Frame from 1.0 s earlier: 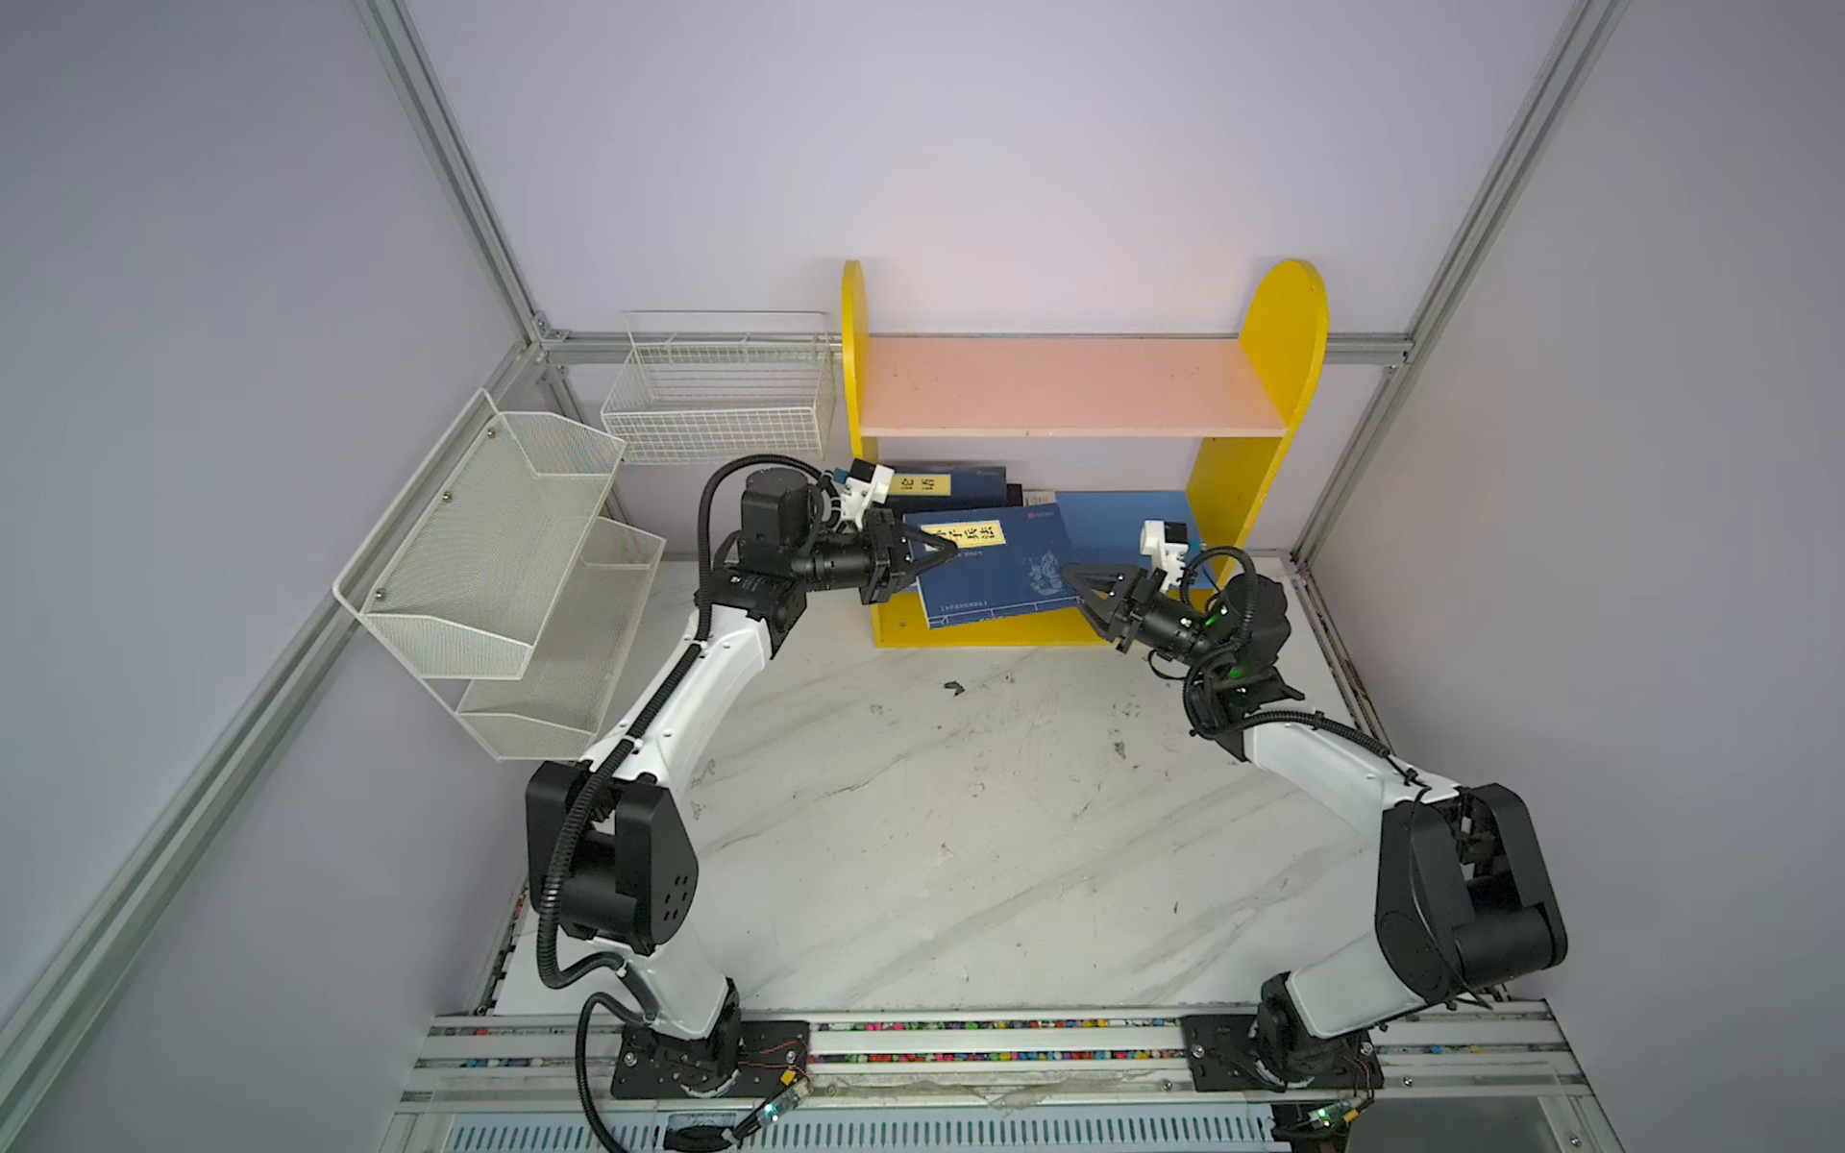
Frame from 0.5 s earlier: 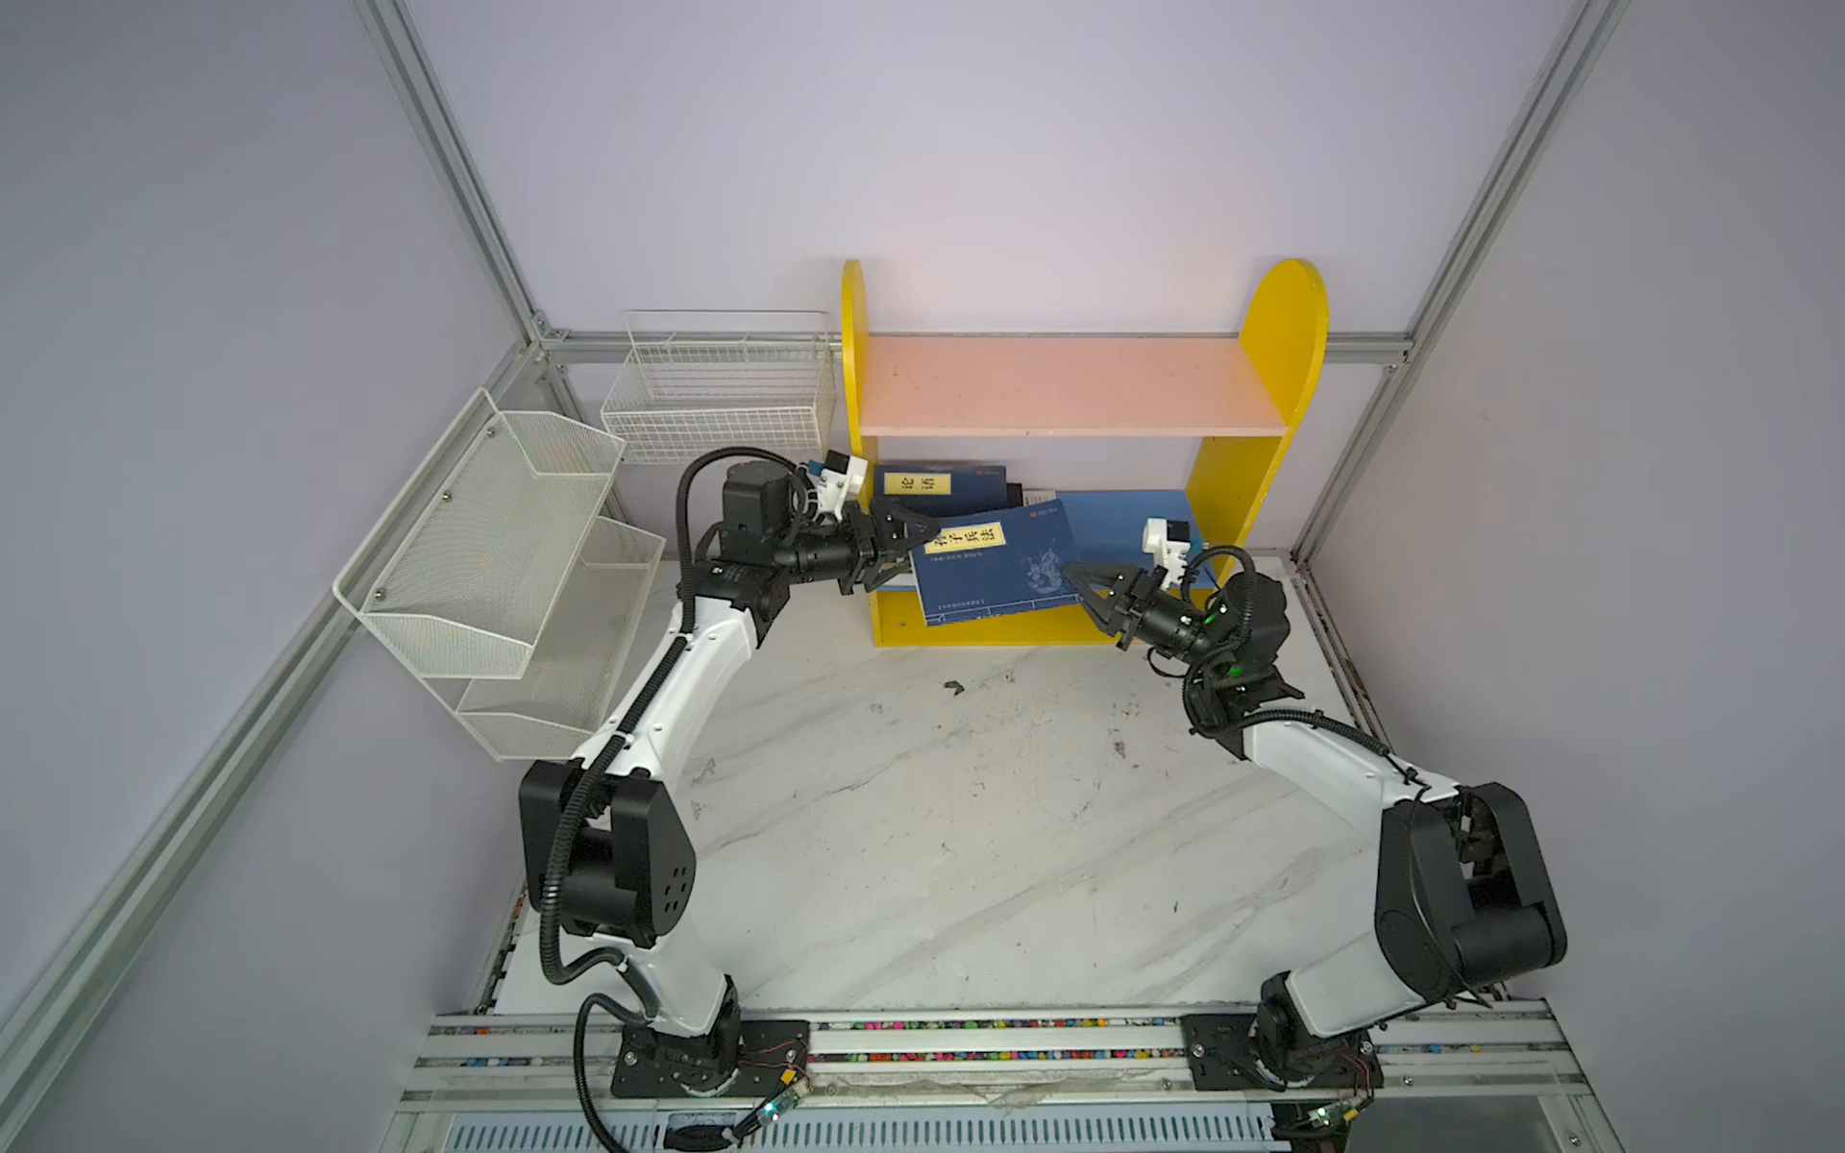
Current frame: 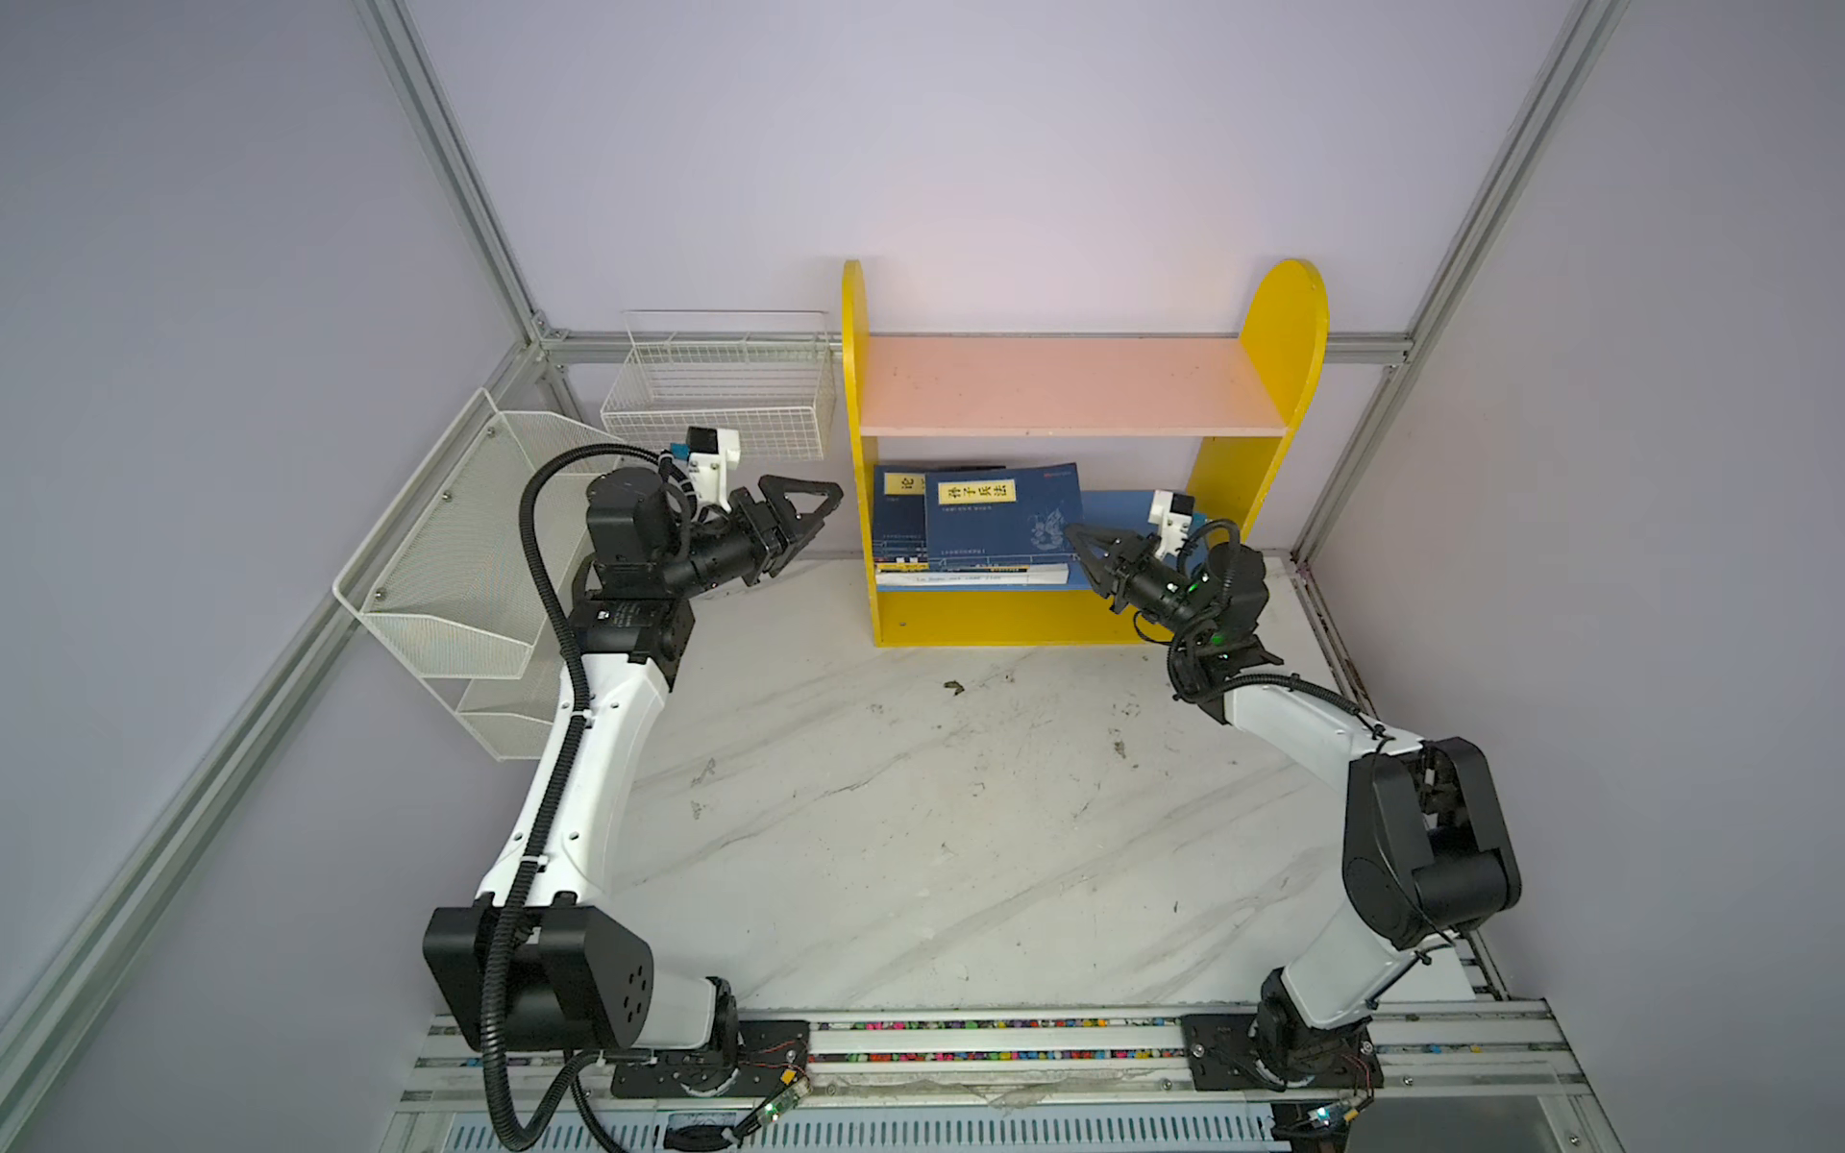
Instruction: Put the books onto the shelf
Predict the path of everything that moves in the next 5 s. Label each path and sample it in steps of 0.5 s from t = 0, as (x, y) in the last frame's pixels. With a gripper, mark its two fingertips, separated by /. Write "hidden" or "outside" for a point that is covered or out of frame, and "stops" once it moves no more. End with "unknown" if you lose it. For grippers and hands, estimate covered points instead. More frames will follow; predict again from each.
dark blue book with yellow label: (1003, 516) (978, 491) (945, 496) (940, 493) (940, 497) stops
robot's left gripper: (822, 516)/(839, 490) (817, 539)/(835, 511) (818, 552)/(836, 523) (817, 555)/(833, 525) (817, 554)/(833, 524) (809, 591)/(840, 548) (838, 619)/(879, 576) (842, 589)/(882, 546) (848, 588)/(885, 544) (850, 569)/(889, 525) (855, 574)/(896, 530)
robot's right gripper: (1069, 530)/(1068, 534) (1032, 502)/(1034, 506) (1003, 503)/(1005, 507) (988, 497)/(990, 501) (988, 500)/(990, 504) (985, 498)/(989, 502) (985, 501)/(989, 504) (983, 498)/(987, 501) (987, 509)/(990, 513) stops

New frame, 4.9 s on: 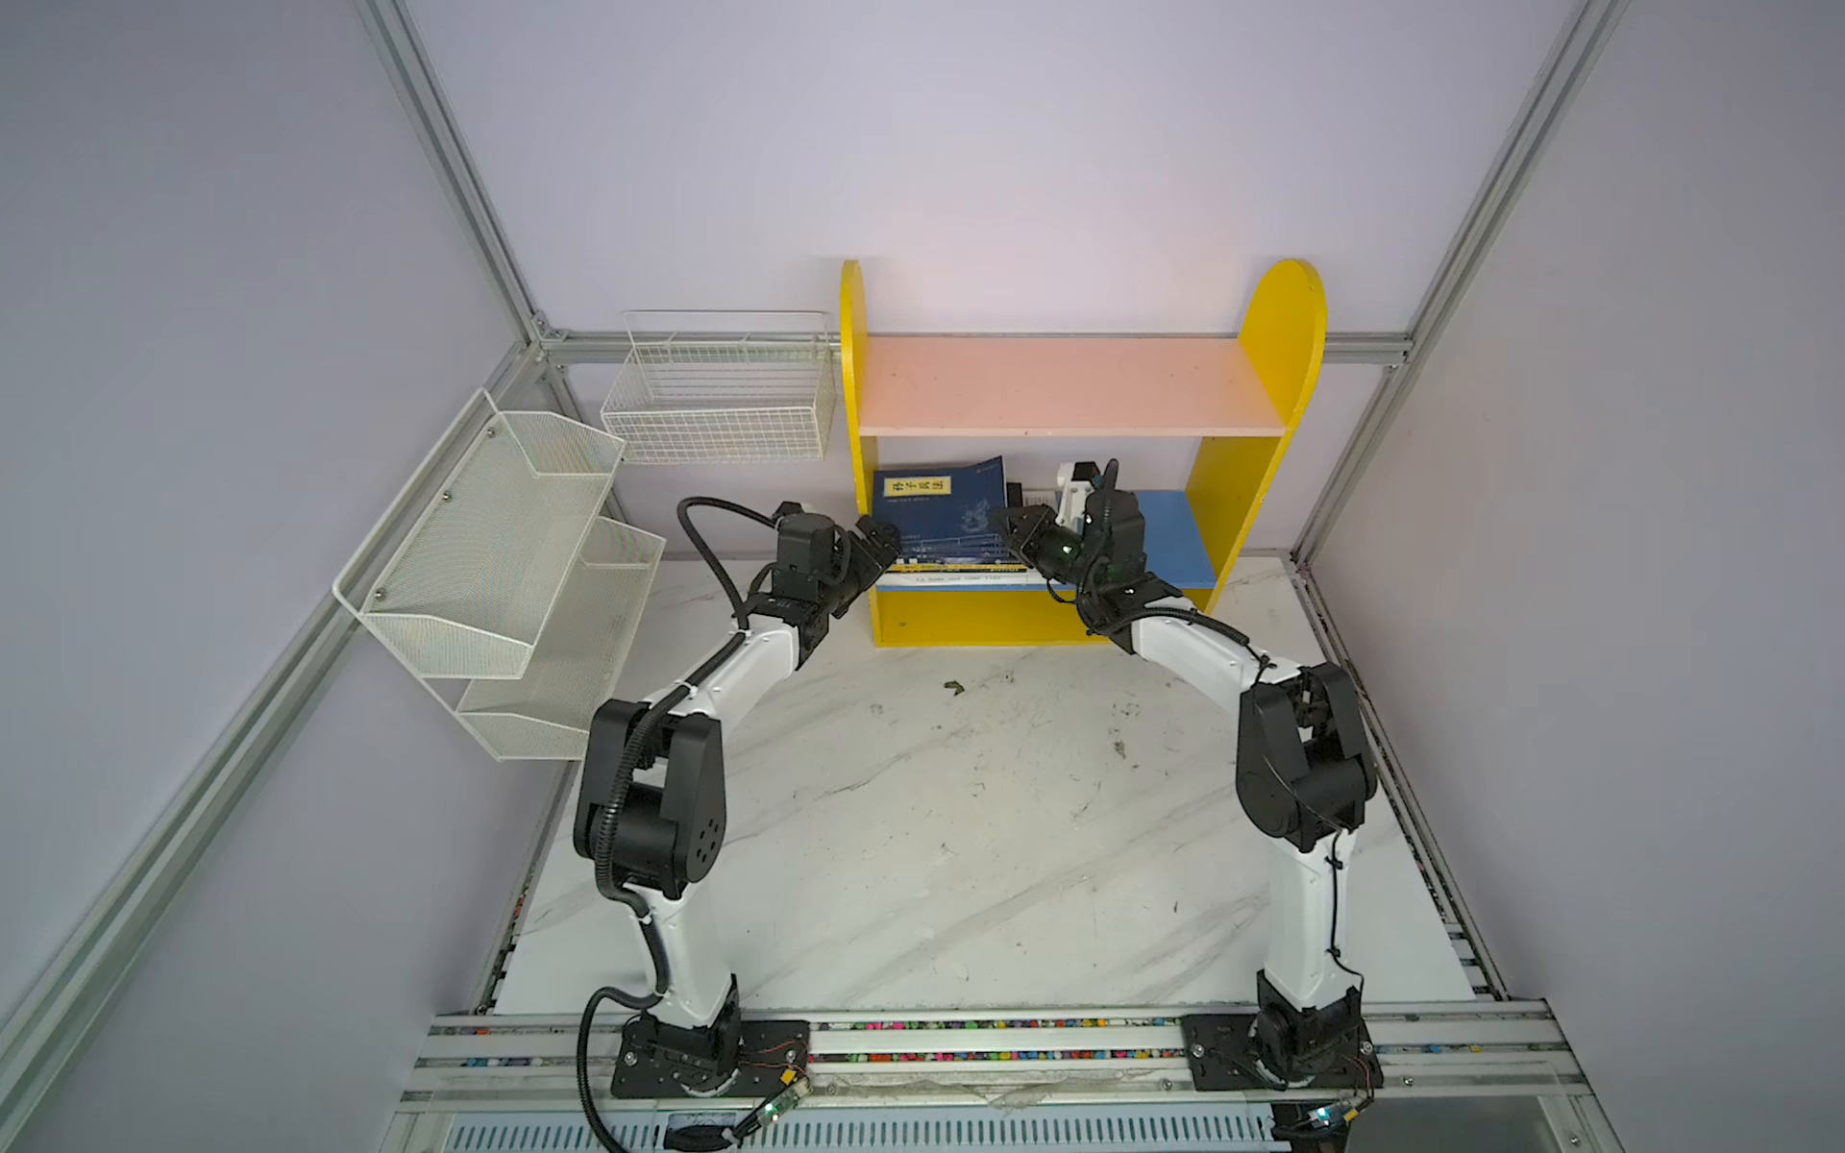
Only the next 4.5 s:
robot's left gripper: (856, 574)/(897, 530) (852, 575)/(893, 531) (853, 575)/(893, 530) (850, 568)/(890, 524) (833, 539)/(880, 505) (720, 666)/(791, 643) (670, 736)/(744, 714) (688, 739)/(759, 725) stops
robot's right gripper: (987, 516)/(990, 520) (980, 517)/(993, 526) (988, 505)/(1022, 517) (1033, 516)/(1074, 528) (1062, 591)/(1118, 606) (1177, 644)/(1243, 679) (1200, 650)/(1270, 684) (1205, 673)/(1278, 693) (1197, 675)/(1263, 691) (1178, 656)/(1244, 663)

